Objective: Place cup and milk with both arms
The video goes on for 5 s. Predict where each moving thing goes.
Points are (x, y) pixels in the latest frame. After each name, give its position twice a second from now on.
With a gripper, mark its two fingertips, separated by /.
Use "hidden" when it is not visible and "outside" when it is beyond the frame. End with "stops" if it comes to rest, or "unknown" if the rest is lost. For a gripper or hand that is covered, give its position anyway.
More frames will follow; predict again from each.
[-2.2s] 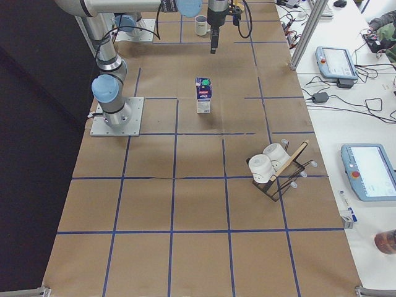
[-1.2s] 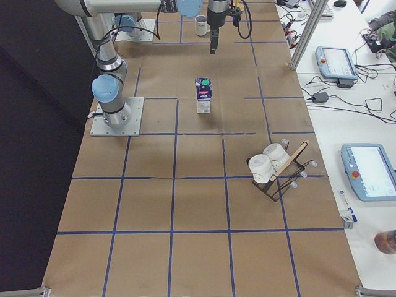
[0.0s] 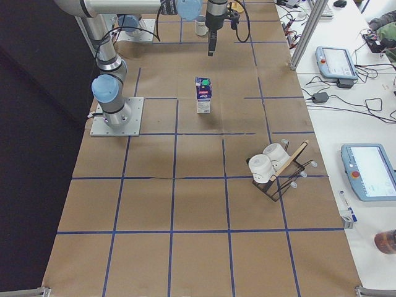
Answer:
white mug: (201, 25) (201, 25) (201, 25) (201, 25) (201, 25) (201, 25) hidden hidden (241, 46) (243, 52) (244, 56)
left gripper: (210, 56)/(210, 51) (209, 57)/(209, 52) (208, 59)/(208, 54) (208, 60)/(208, 55) (208, 60)/(208, 55) (207, 61)/(207, 56) (207, 61)/(207, 56) (208, 60)/(208, 55) (208, 60)/(208, 55) (208, 60)/(208, 55) (208, 63)/(208, 58)
right gripper: outside outside (201, 22)/(201, 17) (201, 22)/(201, 18) (201, 23)/(201, 19) (201, 23)/(201, 20) (210, 20)/(210, 17) (225, 31)/(225, 28) (242, 42)/(241, 39) (243, 47)/(242, 44) (243, 51)/(243, 47)

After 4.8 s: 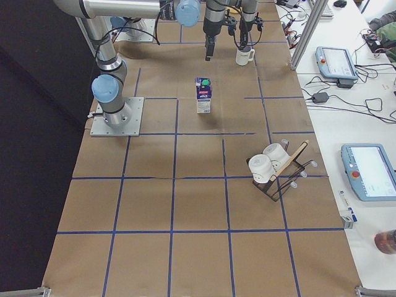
blue and white milk carton: (204, 95) (204, 95) (204, 95) (204, 95) (205, 94) (208, 92) (211, 89) (225, 74) (232, 67) (238, 62) (243, 57)
left gripper: (208, 61)/(208, 56) (208, 69)/(207, 64) (207, 77)/(207, 72) (206, 84)/(205, 79) (205, 86)/(205, 81) (209, 83)/(208, 78) (213, 79)/(212, 76) (229, 64)/(228, 61) (236, 57)/(236, 54) (242, 53)/(241, 49) (247, 48)/(246, 44)

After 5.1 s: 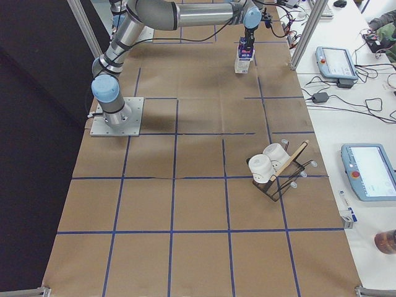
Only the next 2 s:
left gripper: (248, 47)/(247, 43) (242, 47)/(241, 43) (235, 48)/(235, 43) (225, 50)/(225, 45) (212, 56)/(212, 51)

